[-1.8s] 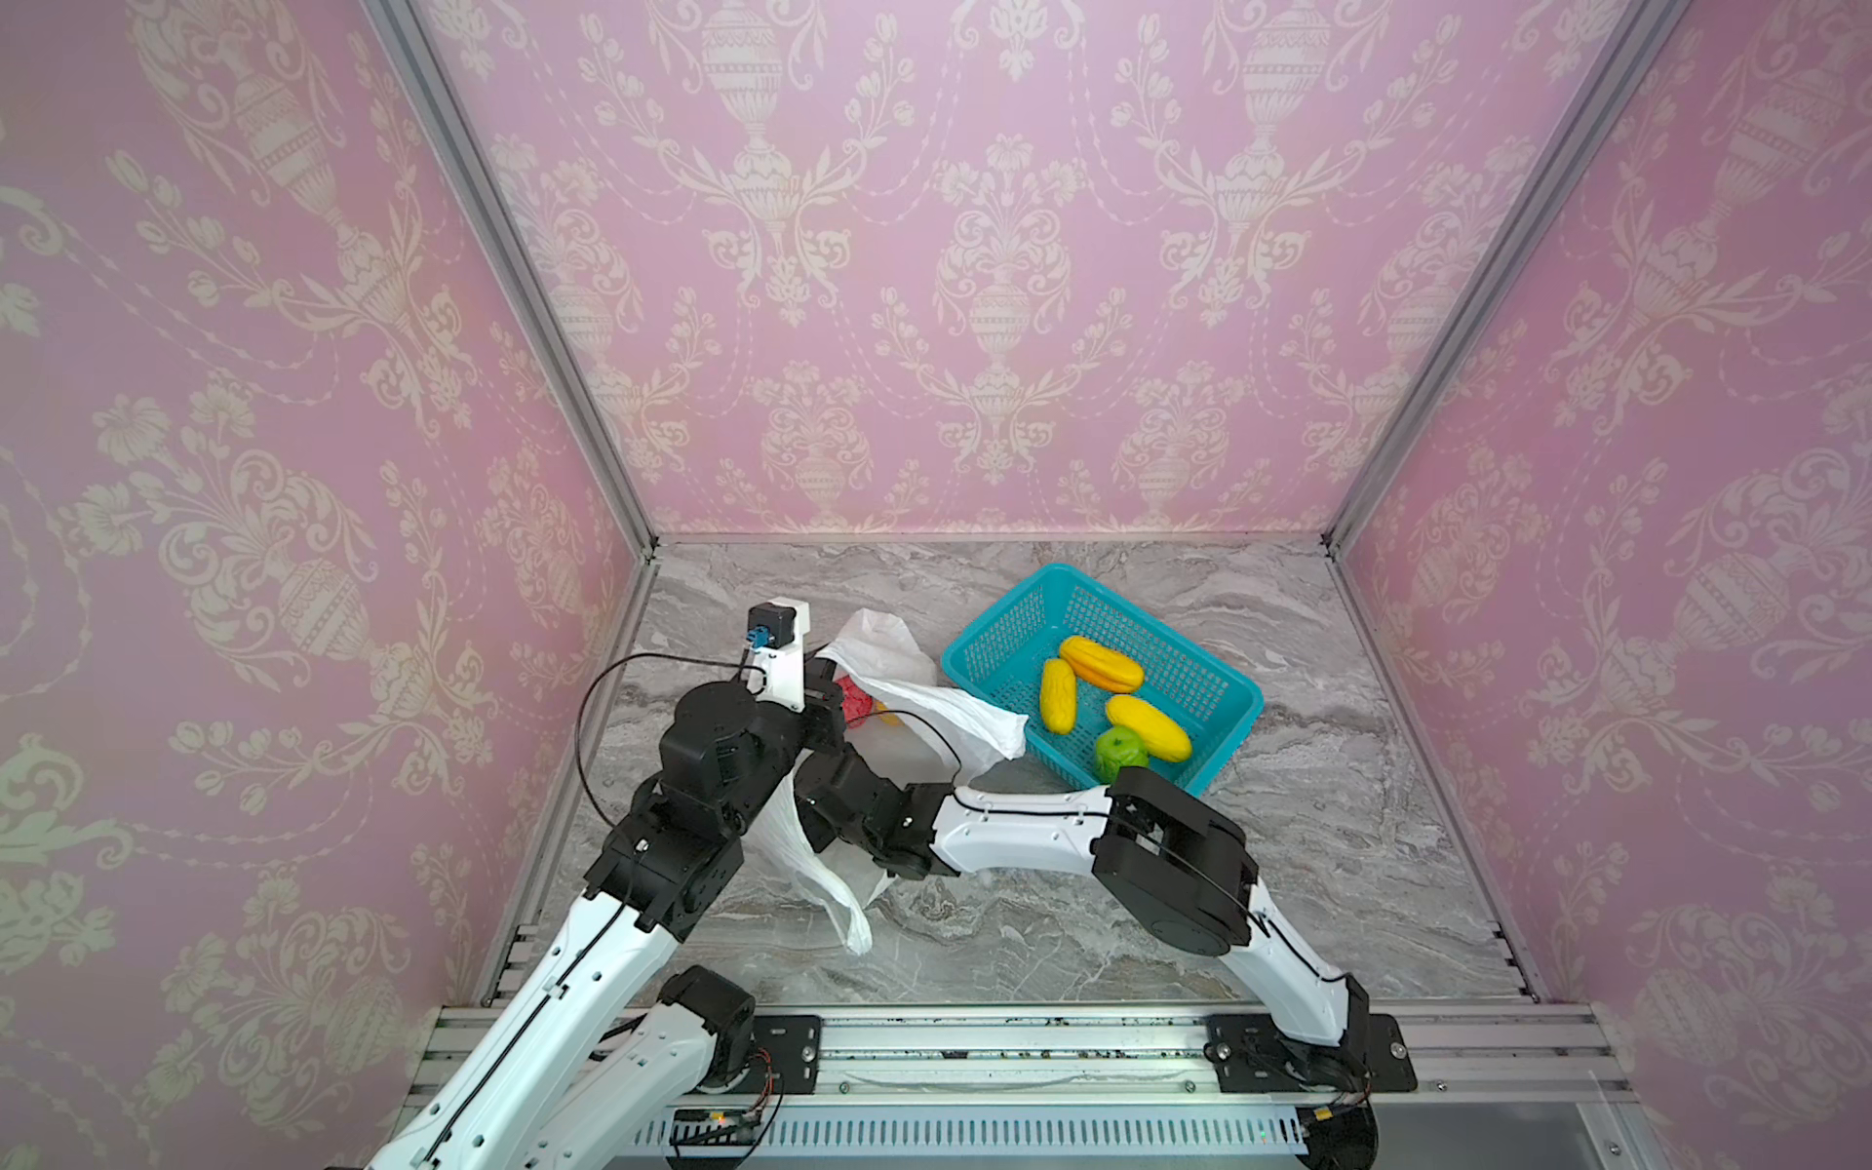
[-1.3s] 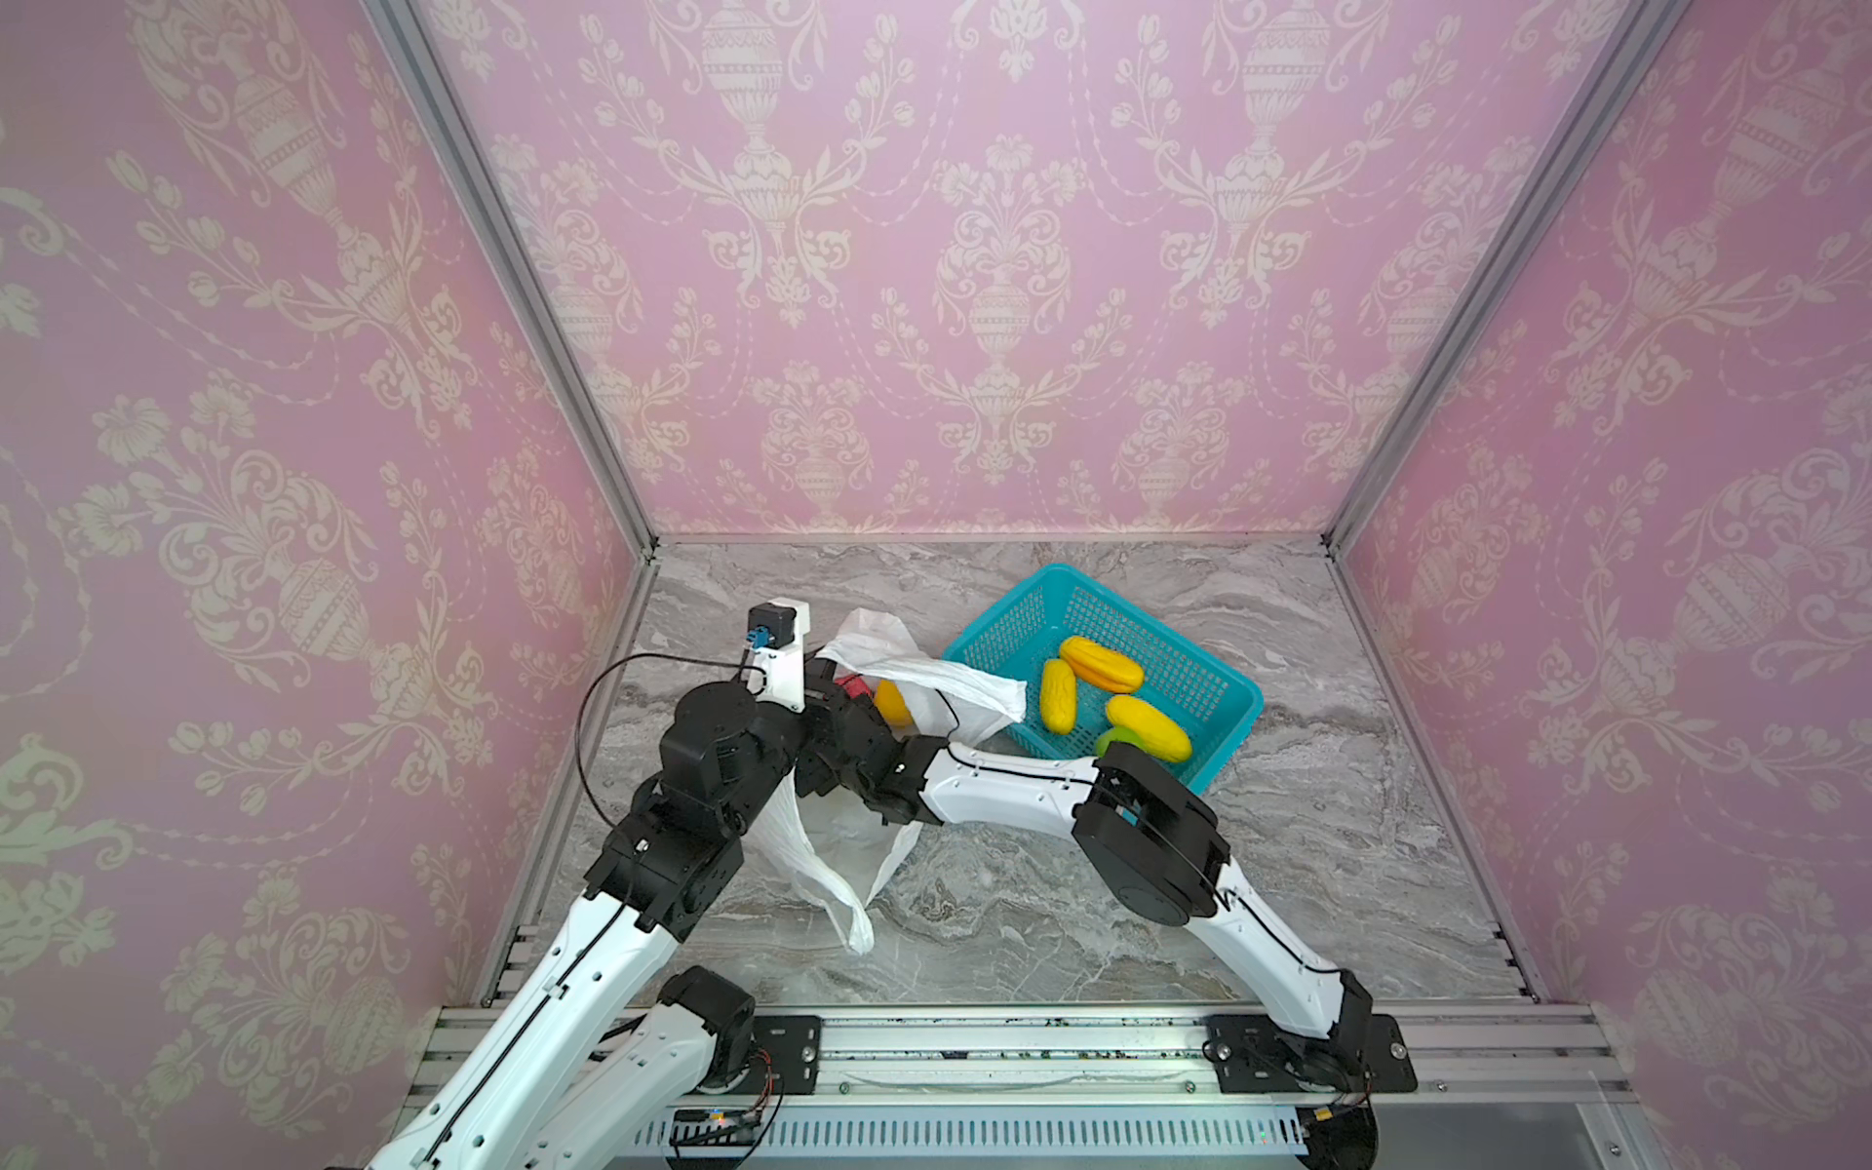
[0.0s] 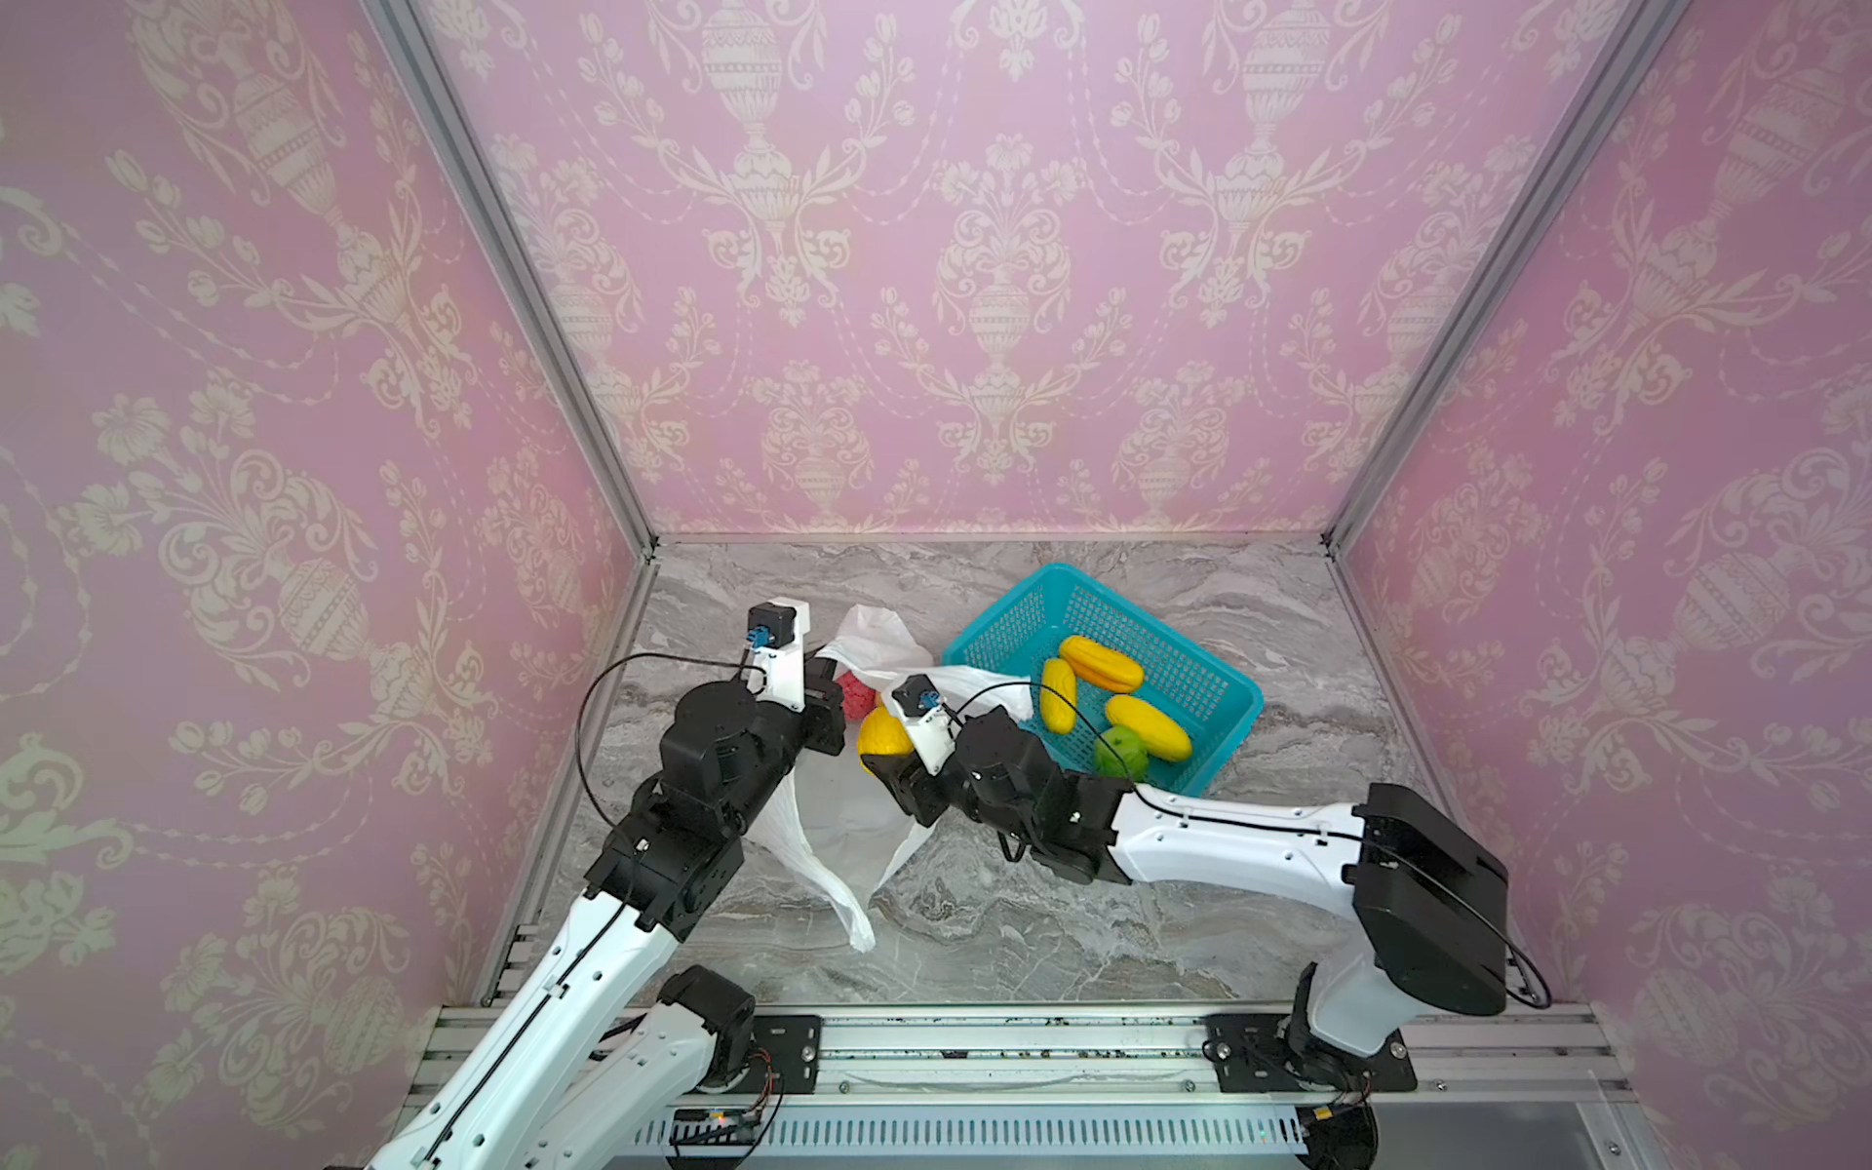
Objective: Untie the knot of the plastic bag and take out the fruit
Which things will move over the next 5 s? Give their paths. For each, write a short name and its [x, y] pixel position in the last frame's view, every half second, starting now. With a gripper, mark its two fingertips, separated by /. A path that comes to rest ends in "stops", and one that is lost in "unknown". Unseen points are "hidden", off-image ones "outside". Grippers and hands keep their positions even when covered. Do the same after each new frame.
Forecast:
white plastic bag: [869, 760] [872, 763] [872, 763] [872, 763] [872, 763] [872, 763] [872, 763] [870, 763] [868, 753] [866, 736] [867, 720]
round yellow fruit: [886, 734] [1058, 679] [1082, 690] [1080, 685] [1081, 690] [1061, 688] stops
long yellow fruit: [1059, 696] [1059, 696] [1056, 696] [1059, 697] [1045, 702] [1016, 705] stops
robot's right gripper: [867, 756]/[898, 725] [1048, 677]/[1088, 660] [1062, 667]/[1097, 664] [1068, 660]/[1103, 661] [1079, 656]/[1139, 656] [1050, 708]/[1092, 681] [929, 813]/[955, 762] [867, 791]/[889, 753] [819, 751]/[851, 715] [819, 723]/[867, 682] [803, 705]/[852, 669]

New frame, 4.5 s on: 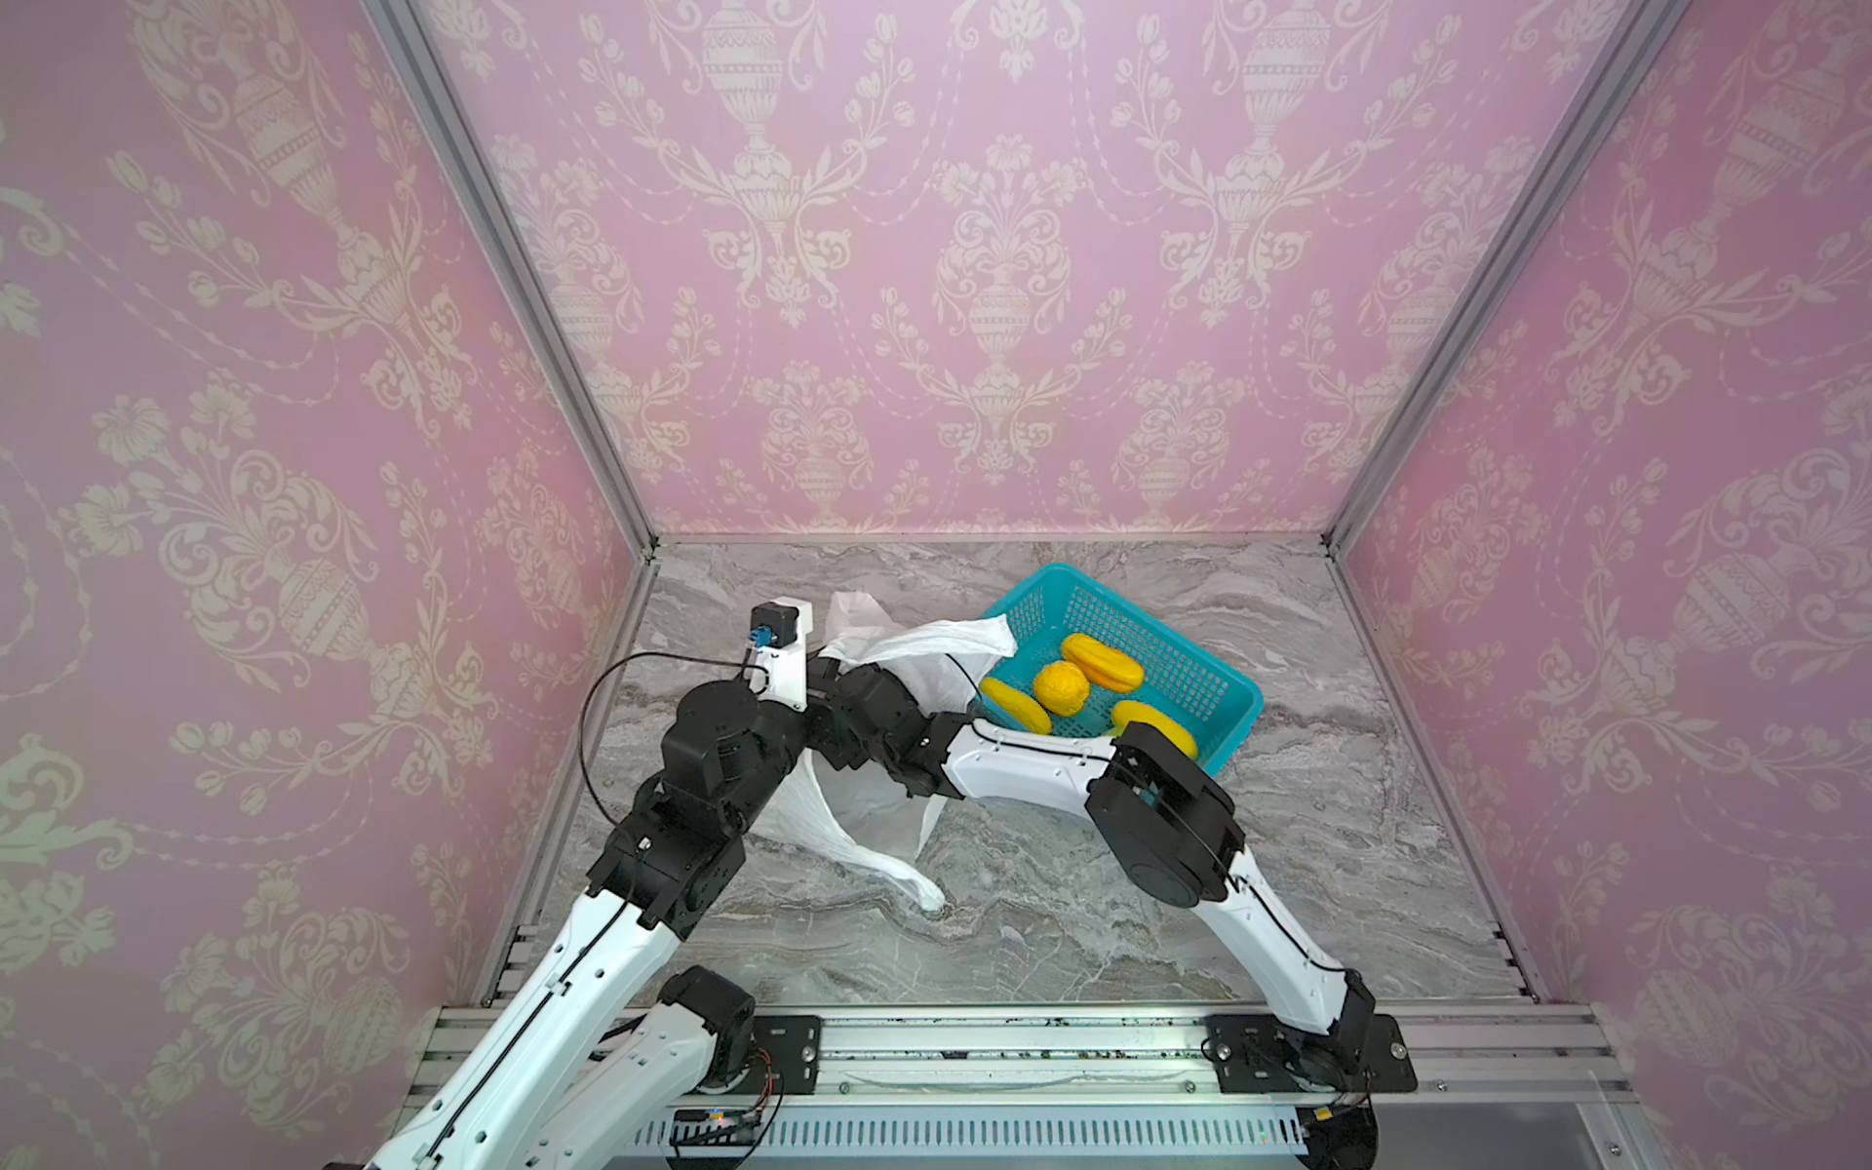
round yellow fruit: [1059, 687] [1059, 687] [1059, 687] [1059, 687] [1059, 687] [1059, 687] [1050, 680] [1036, 667] stops
red apple: hidden hidden hidden [854, 725] [968, 712] [1100, 672] [1102, 676] [1081, 685] stops
robot's right gripper: [819, 723]/[867, 681] [801, 706]/[851, 668] [836, 708]/[870, 685] [838, 740]/[871, 710] [957, 729]/[992, 696] [1116, 659]/[1157, 659] [1087, 672]/[1125, 674] [1082, 660]/[1147, 664] [966, 723]/[1021, 686] [1062, 715]/[1109, 678] [877, 802]/[906, 756]

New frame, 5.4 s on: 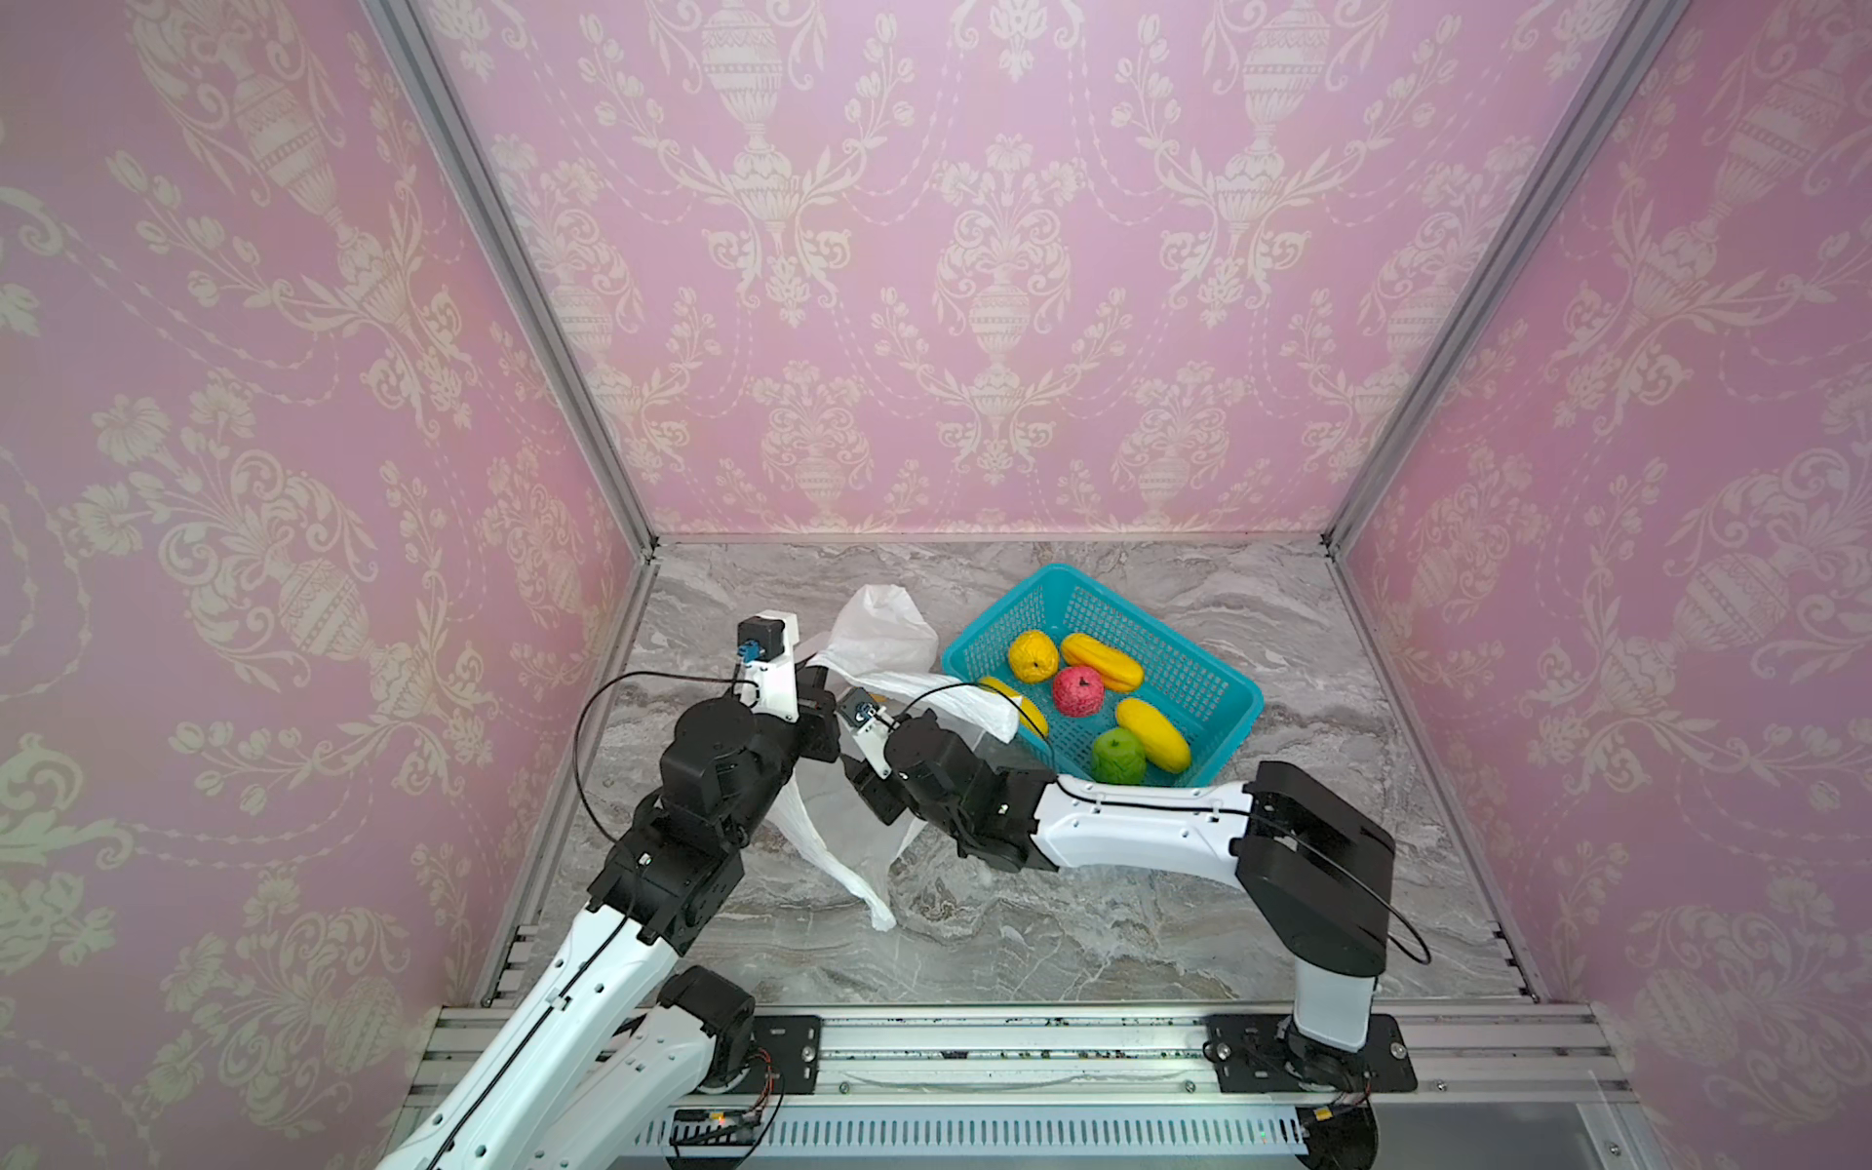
white plastic bag: [869, 743] [866, 725] [872, 705] [883, 696] [861, 710] [839, 723] stops
yellow-orange peach: [869, 682] [860, 684] hidden [860, 705] hidden hidden hidden hidden hidden hidden [845, 734]
robot's right gripper: [842, 756]/[871, 727] [836, 697]/[891, 675] [818, 678]/[874, 666] [838, 670]/[869, 667] [819, 682]/[849, 665] [743, 700]/[769, 670] [737, 709]/[759, 678] [736, 705]/[757, 674] [738, 692]/[760, 661] [752, 714]/[774, 683] [809, 740]/[834, 704]

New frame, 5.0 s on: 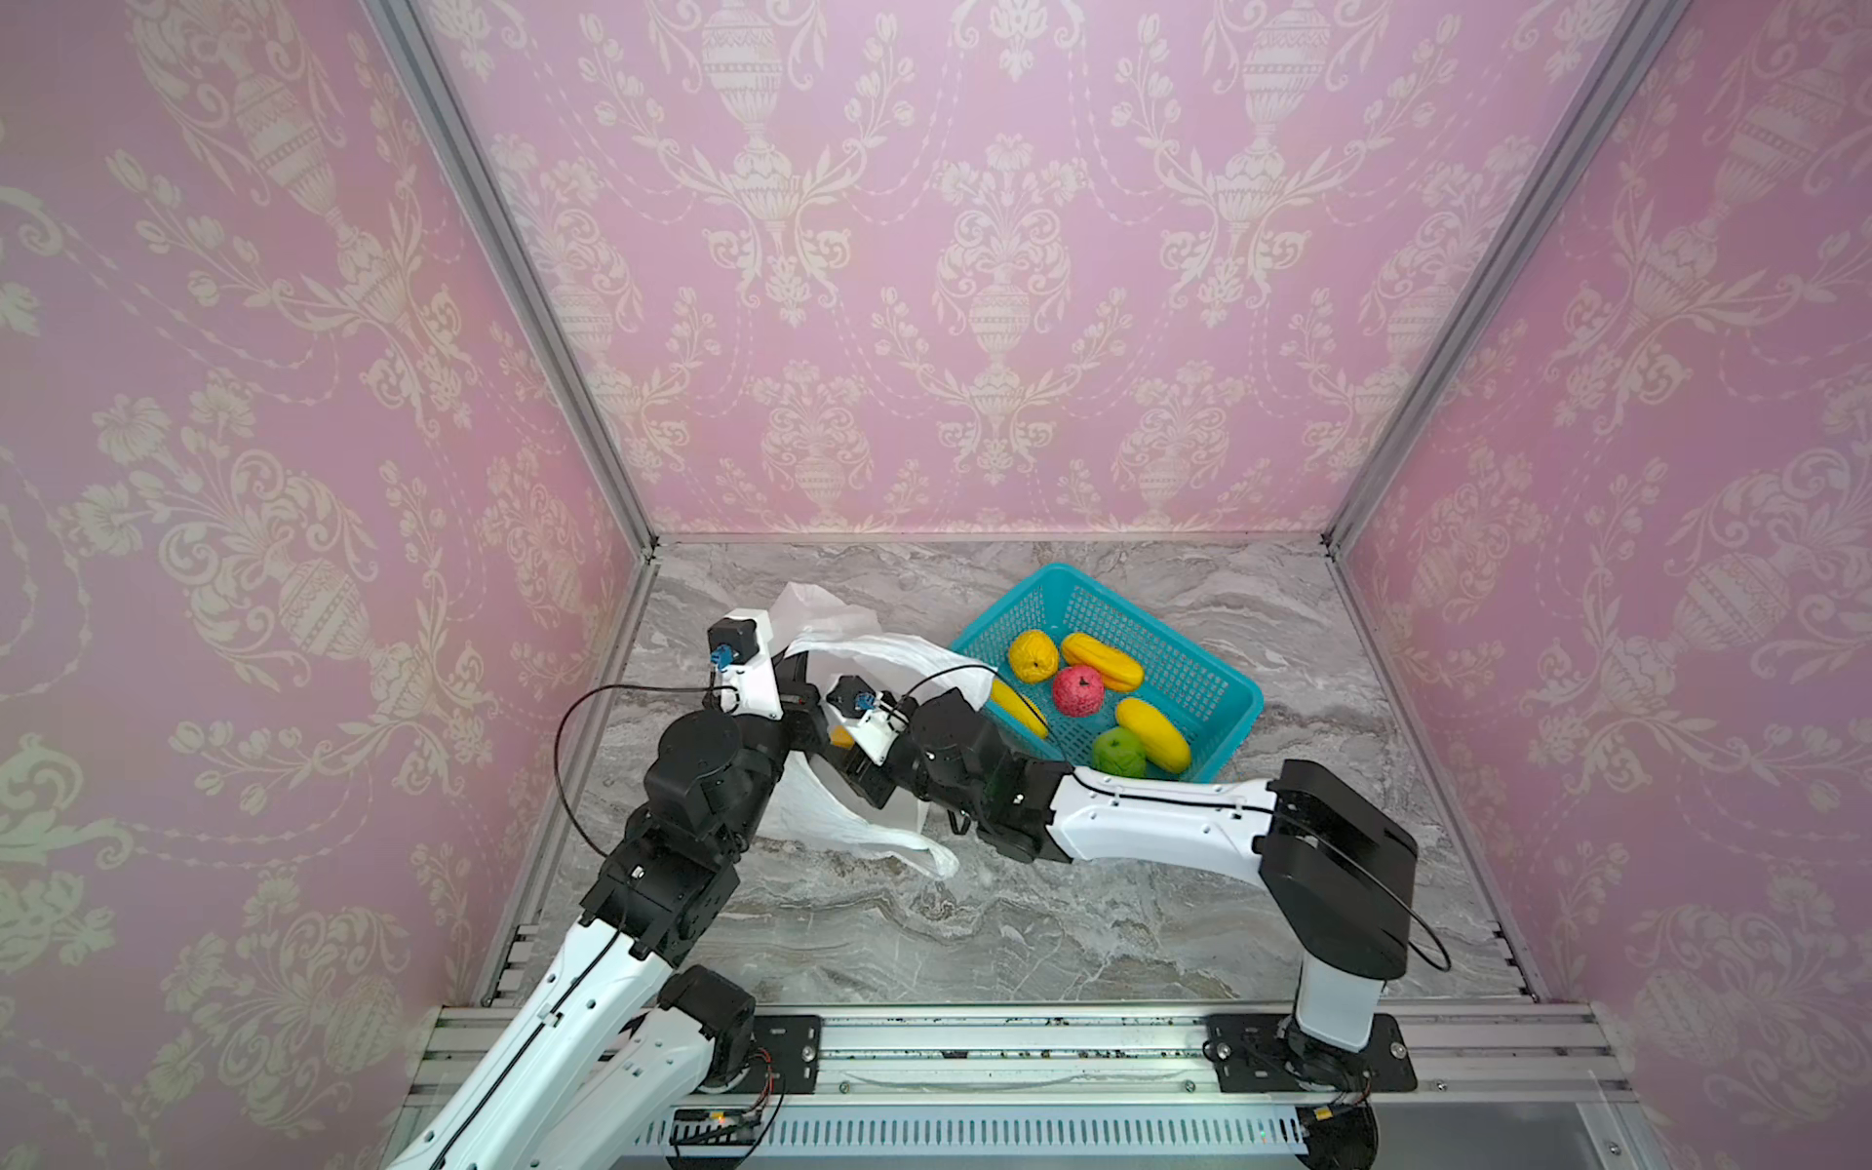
yellow-orange peach: [845, 734] [943, 700] [1036, 702] [1089, 717] [1079, 729] stops
robot's left gripper: [803, 644]/[806, 645] [802, 654]/[805, 654] [817, 658]/[820, 658] [860, 666]/[862, 667] [857, 660]/[859, 661] [856, 659]/[858, 660] [851, 657]/[853, 658] [850, 658]/[852, 659] [830, 663]/[832, 664] stops
robot's right gripper: [809, 740]/[834, 705] [877, 706]/[907, 675] [1079, 623]/[1117, 612] [1082, 678]/[1116, 679] [1073, 664]/[1126, 665] [1060, 703]/[1085, 684] [907, 823]/[915, 798] [811, 831]/[823, 807] [731, 841]/[774, 791] [785, 799]/[835, 756] [799, 771]/[856, 726]

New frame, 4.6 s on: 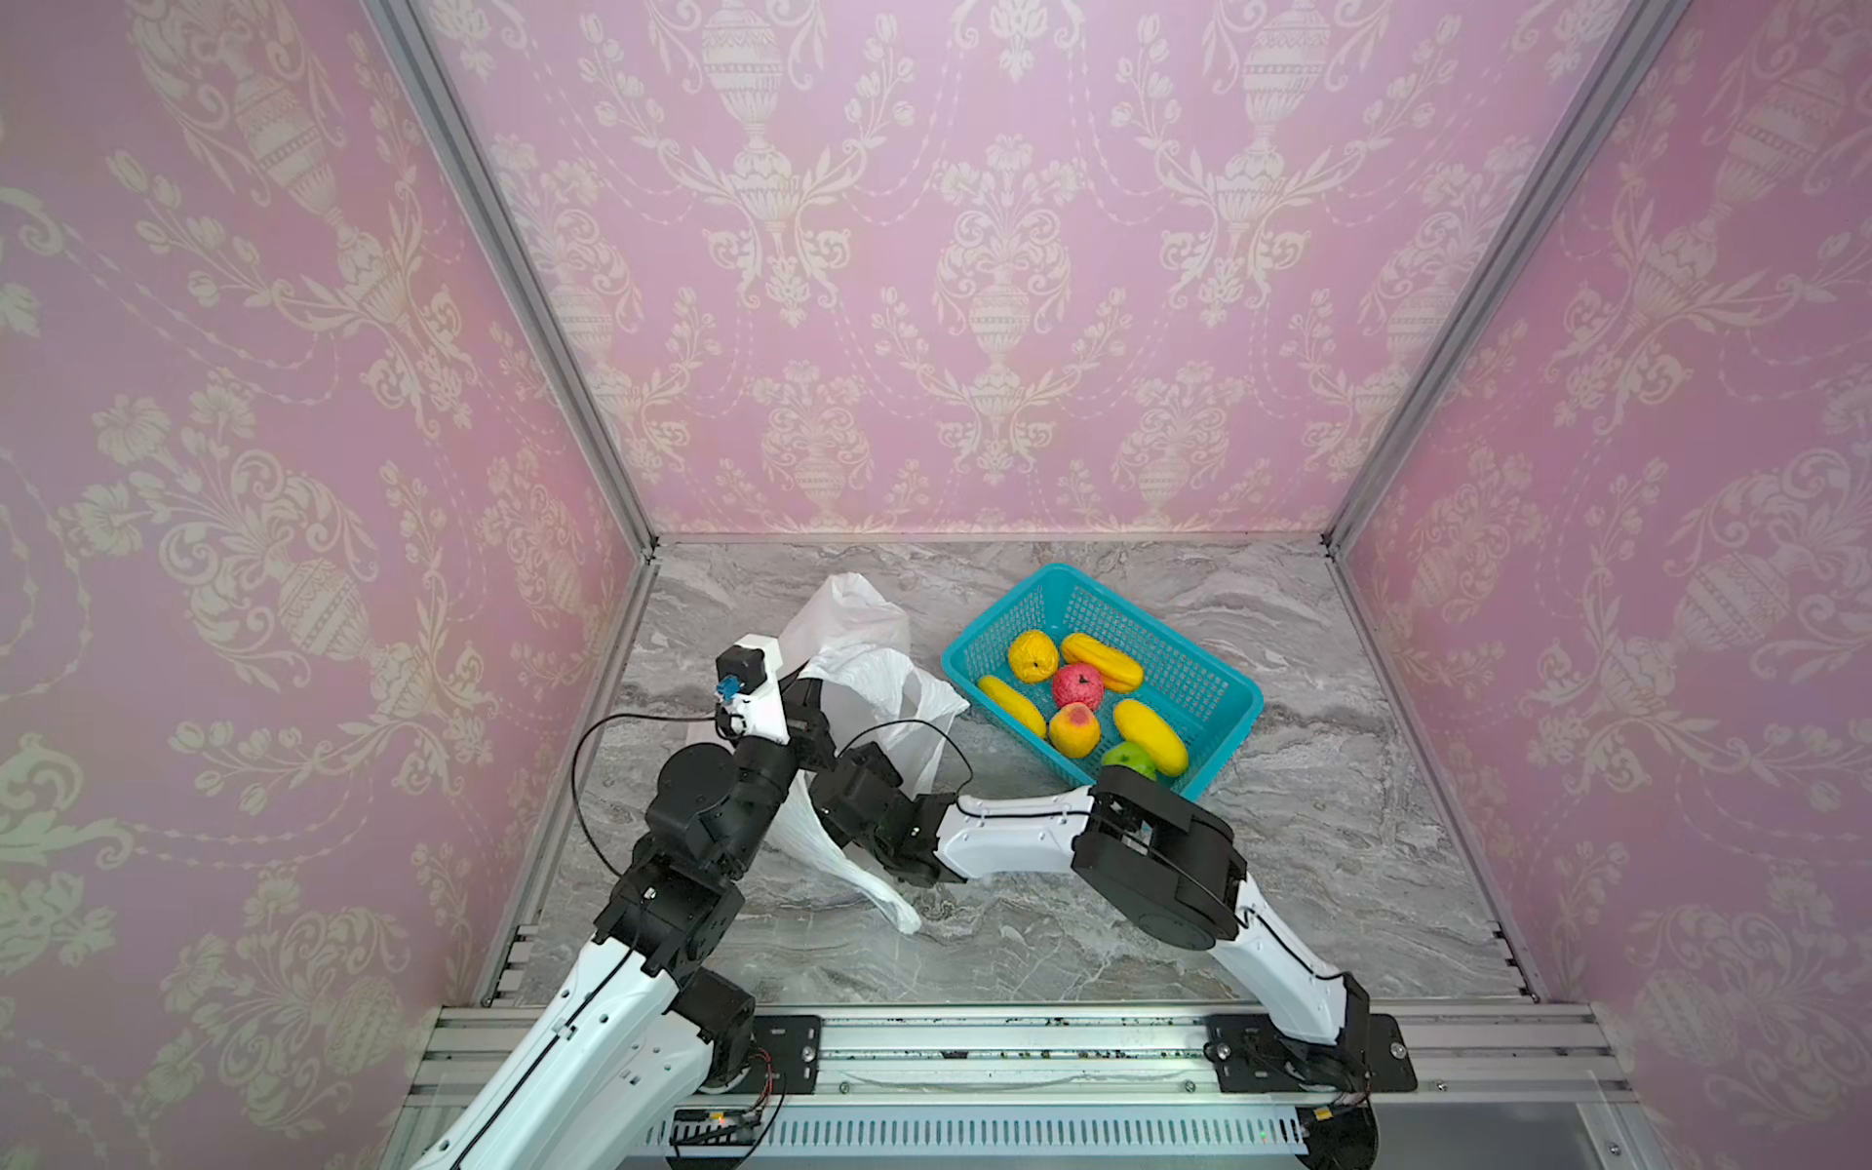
green-orange papaya: hidden hidden hidden hidden [813, 711] [813, 714] hidden hidden hidden [883, 699] [913, 713]
robot's right gripper: [792, 802]/[847, 755] [797, 752]/[857, 715] [746, 757]/[806, 738] [792, 764]/[831, 746] [845, 740]/[858, 735] [846, 725]/[863, 715] [773, 725]/[831, 711] [770, 722]/[828, 710] [838, 728]/[865, 722] [874, 695]/[899, 693] [888, 725]/[908, 713]

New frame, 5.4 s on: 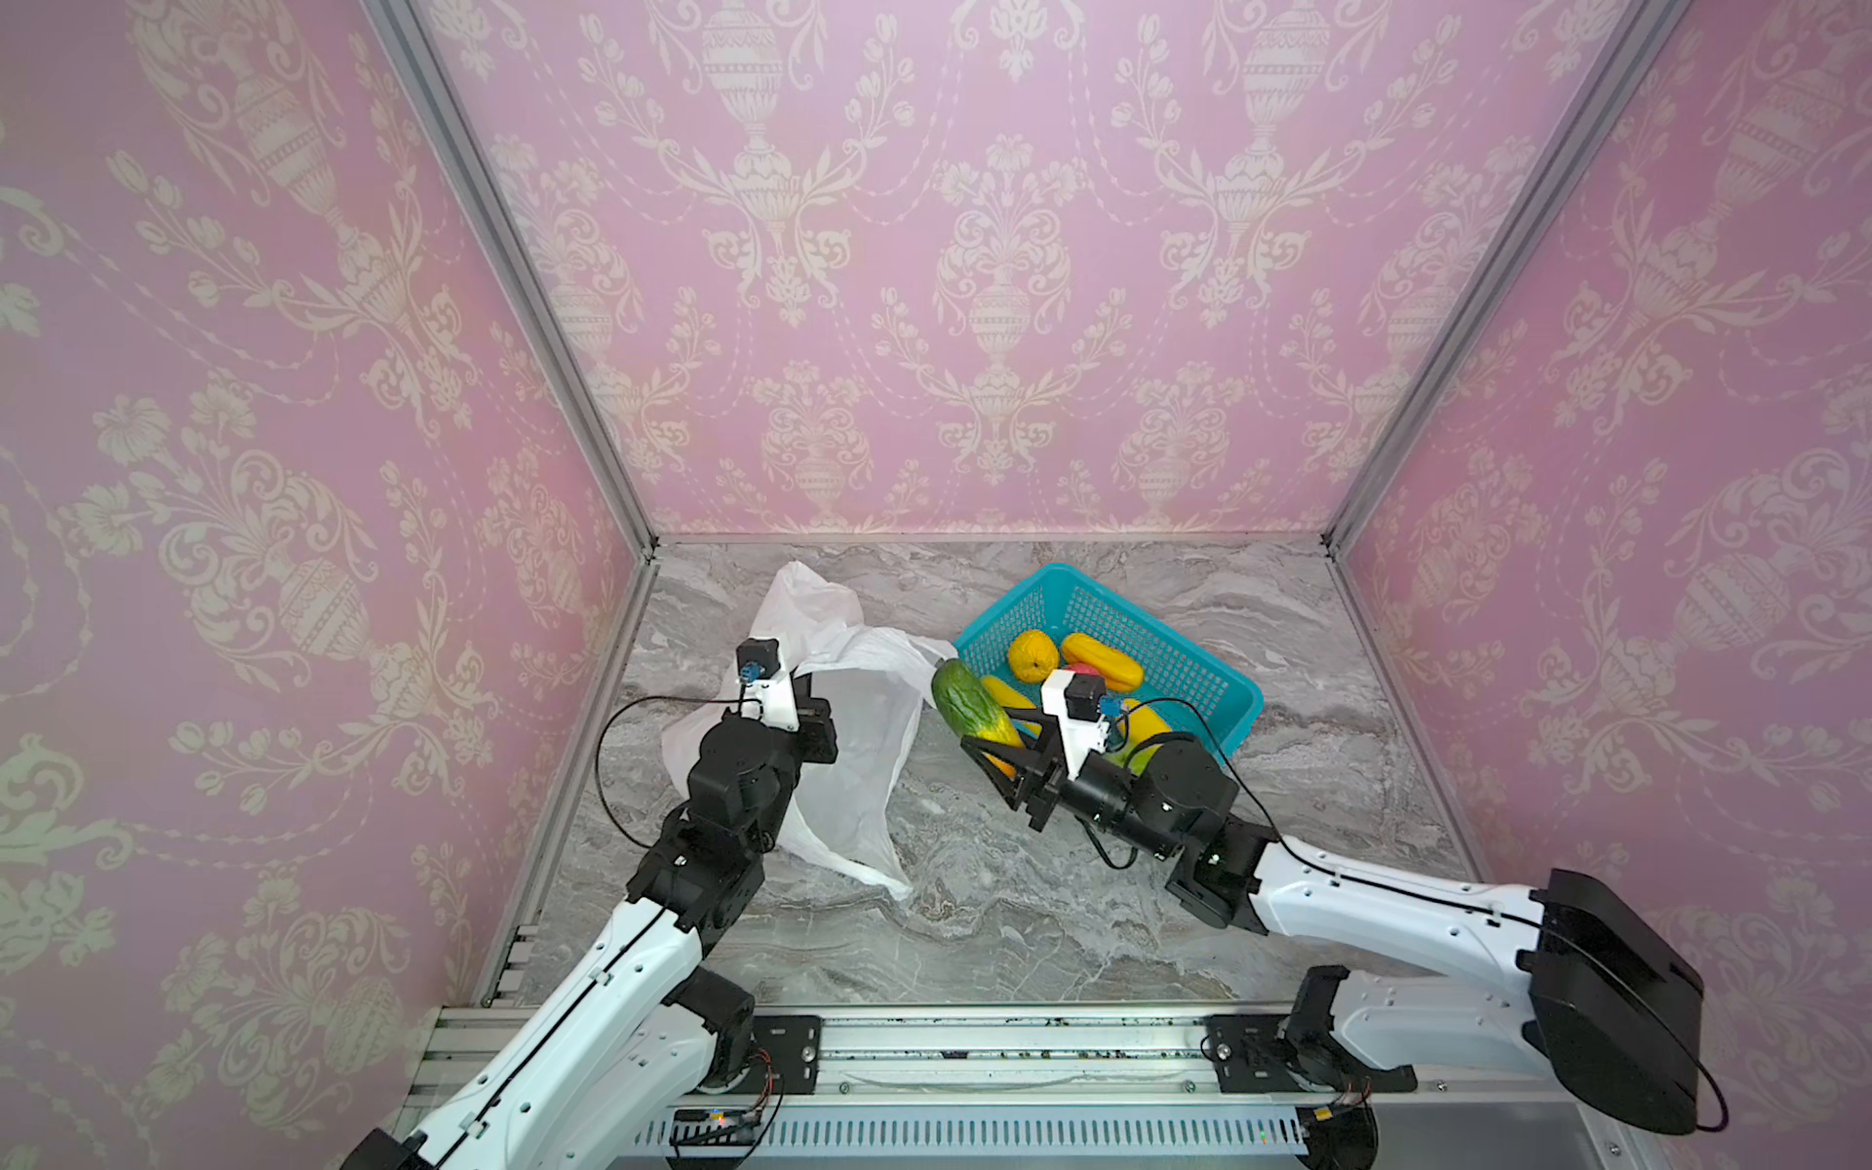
white plastic bag: [816, 728] [810, 725] [824, 720] [852, 665] [843, 645] [831, 635] [821, 641] [816, 643] [816, 622] [818, 601] [821, 599]
teal plastic basket: [1103, 693] [1103, 693] [1103, 693] [1103, 693] [1103, 693] [1103, 693] [1103, 693] [1103, 693] [1084, 682] [1068, 677] [1060, 673]
round yellow fruit: [1033, 655] [1033, 655] [1033, 655] [1033, 655] [1033, 655] [1033, 655] [1033, 655] [1033, 655] [1011, 650] [999, 647] [990, 646]
red apple: [1076, 687] [1076, 687] [1076, 687] [1076, 687] [1076, 687] [1076, 687] [1076, 687] [1076, 687] [1060, 679] [1047, 674] [1040, 670]
yellow-orange peach: hidden [1073, 731] [1073, 731] [1073, 731] [1071, 734] [1071, 734] [1071, 734] [1071, 734] [1057, 723] [1046, 718] [1040, 714]
green-orange papaya: [977, 720] [1132, 649] [1113, 669] [1125, 683] [1126, 712] [1127, 719] [1128, 717] [1129, 717] [1113, 706] [1099, 700] [1092, 697]
long orange-yellow fruit: [1100, 664] [1100, 664] [1100, 664] [1100, 664] [1100, 664] [1100, 664] [1100, 664] [1100, 664] [1081, 653] [1067, 647] [1058, 644]
robot's left gripper: [807, 667]/[809, 667] [807, 667]/[809, 667] [835, 656]/[837, 657] [849, 549]/[851, 551] [808, 538]/[816, 542] [628, 520]/[719, 493] [636, 809]/[704, 754] [638, 804]/[713, 768] [645, 762]/[717, 727] [669, 705]/[742, 681] [697, 710]/[769, 696]
robot's right gripper: [964, 737]/[982, 712] [1112, 660]/[1142, 657] [1090, 670]/[1119, 674] [1125, 654]/[1172, 668] [1118, 665]/[1179, 681] [1243, 676]/[1320, 701] [1246, 686]/[1328, 702] [1288, 737]/[1368, 768] [1230, 698]/[1301, 715] [1207, 700]/[1277, 708] [1202, 692]/[1273, 698]

